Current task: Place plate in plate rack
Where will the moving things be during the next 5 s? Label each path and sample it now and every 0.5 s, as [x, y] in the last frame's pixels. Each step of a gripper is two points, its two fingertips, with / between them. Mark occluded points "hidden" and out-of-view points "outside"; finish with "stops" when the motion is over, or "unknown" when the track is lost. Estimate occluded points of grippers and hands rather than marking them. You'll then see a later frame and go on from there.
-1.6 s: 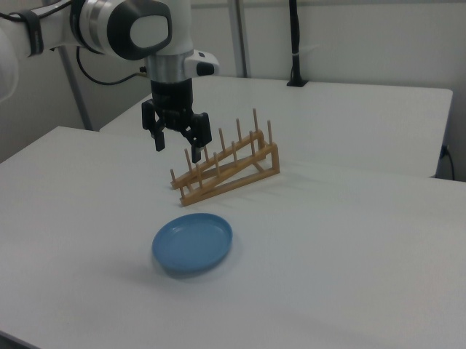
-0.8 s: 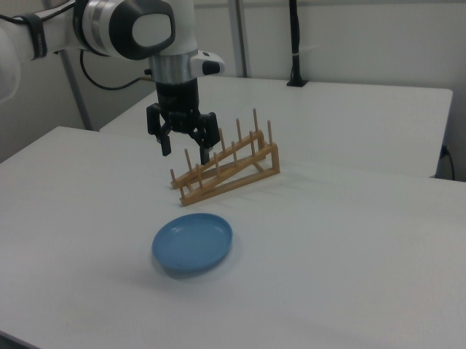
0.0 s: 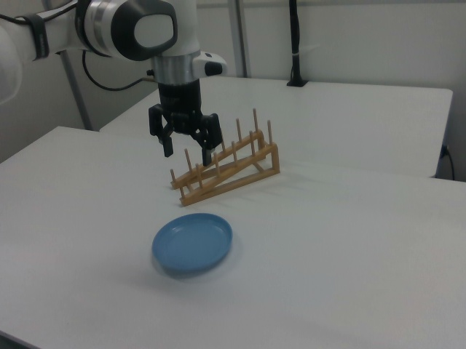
blue plate: [192, 243] [192, 243] [192, 243] [192, 243] [192, 243] [192, 243] [192, 243] [192, 243] [193, 238] [193, 237] [196, 231]
gripper: [207, 164]/[172, 156] [222, 186]/[185, 177] [242, 205]/[207, 197] [237, 218]/[202, 210] [234, 234]/[202, 227] [236, 241]/[214, 236] [237, 243]/[218, 239] [238, 246]/[220, 242] [234, 247]/[225, 245] [231, 243]/[229, 242] [232, 237]/[230, 236]

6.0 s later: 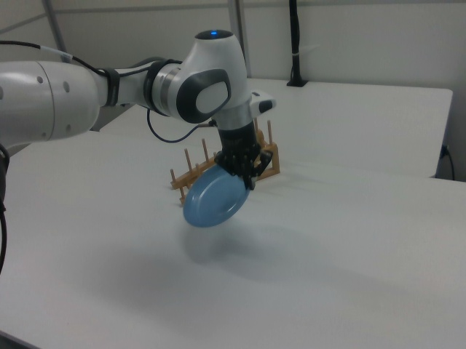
blue plate: [217, 194] [218, 148] [215, 118] [211, 117] [207, 123] [204, 129] [203, 136] [203, 141] [203, 145] [203, 149] [203, 149]
gripper: [251, 190]/[249, 190] [251, 136]/[249, 136] [236, 97]/[235, 98] [230, 90]/[228, 91] [219, 103]/[217, 104] [217, 109]/[216, 110] [215, 114]/[213, 115] [219, 113]/[207, 122] [213, 112]/[195, 121] [188, 144]/[170, 139] [160, 159]/[140, 150]

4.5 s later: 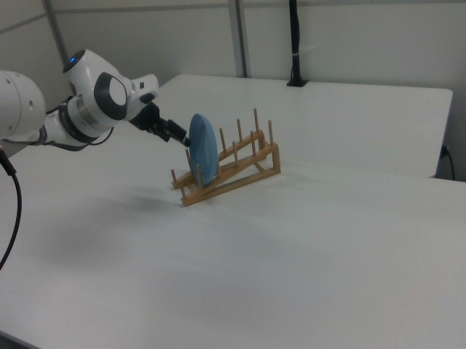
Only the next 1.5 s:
gripper: [189, 143]/[170, 138] [161, 159]/[141, 150] [158, 158]/[131, 151] [175, 171]/[147, 161]

